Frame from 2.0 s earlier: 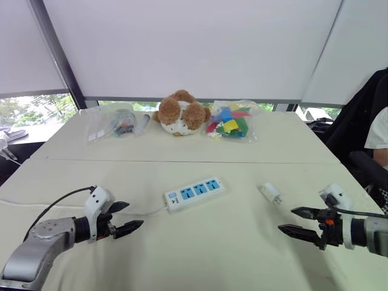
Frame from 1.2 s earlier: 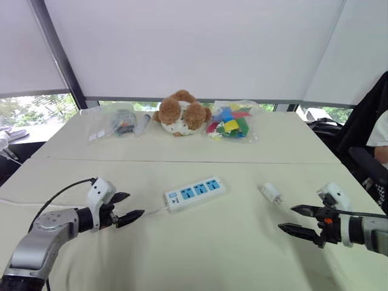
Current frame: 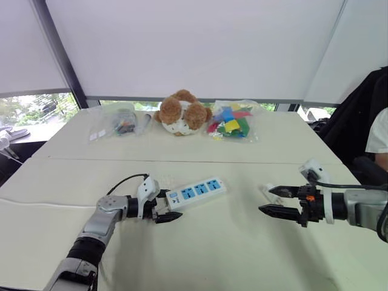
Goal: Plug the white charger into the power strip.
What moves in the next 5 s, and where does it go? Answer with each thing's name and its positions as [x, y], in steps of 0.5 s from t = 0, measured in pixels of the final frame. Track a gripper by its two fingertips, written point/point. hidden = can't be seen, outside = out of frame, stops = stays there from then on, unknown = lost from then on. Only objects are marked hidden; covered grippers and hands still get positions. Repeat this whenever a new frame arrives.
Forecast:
white power strip: [196, 194] [201, 199] [207, 206] [211, 208] [211, 207] [211, 206] [209, 206] [206, 205] [206, 207] stops
white charger: [272, 193] [273, 194] [274, 195] [278, 196] [279, 195] [272, 193] [249, 188] [230, 193] [229, 193] [226, 195] [225, 197]
left gripper: [183, 214]/[172, 191] [183, 213]/[176, 191] [186, 217]/[183, 193] [191, 223]/[186, 199] [193, 224]/[186, 199] [193, 221]/[187, 198] [189, 218]/[186, 195] [186, 216]/[184, 193] [185, 218]/[184, 194] stops
right gripper: [258, 208]/[269, 190] [274, 196]/[289, 182] [278, 184]/[281, 179] [277, 194]/[277, 189] [271, 196]/[272, 189] [265, 197]/[268, 189] [244, 191]/[247, 183] [224, 195]/[230, 187] [223, 195]/[229, 187] [221, 197]/[226, 189] [220, 201]/[225, 191]

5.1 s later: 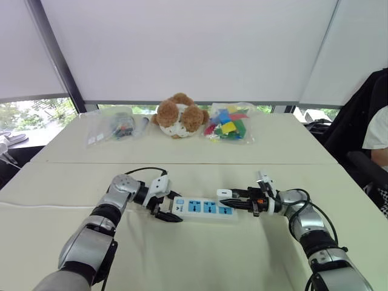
white power strip: [204, 209] [202, 211] [199, 213] [198, 214] [199, 214] [202, 213] [203, 213] [204, 212] [202, 213] [203, 212] [202, 209]
white charger: [224, 198] [222, 200] [219, 201] [217, 203] [219, 204] [224, 206] [226, 206] [227, 203] [225, 203] [225, 203] [224, 199]
left gripper: [183, 220]/[182, 196] [181, 223]/[179, 199] [178, 224]/[176, 201] [176, 226]/[175, 202] [178, 226]/[176, 202] [180, 225]/[180, 200] [181, 224]/[181, 199] [182, 223]/[182, 199] [181, 224]/[180, 200] [182, 223]/[180, 199] [179, 223]/[176, 196]
right gripper: [219, 201]/[224, 192] [217, 203]/[222, 193] [214, 205]/[219, 195] [212, 206]/[217, 197] [213, 210]/[218, 197] [216, 216]/[218, 195] [216, 207]/[218, 185] [218, 203]/[218, 193] [215, 206]/[215, 194] [223, 217]/[223, 196] [260, 224]/[261, 198]

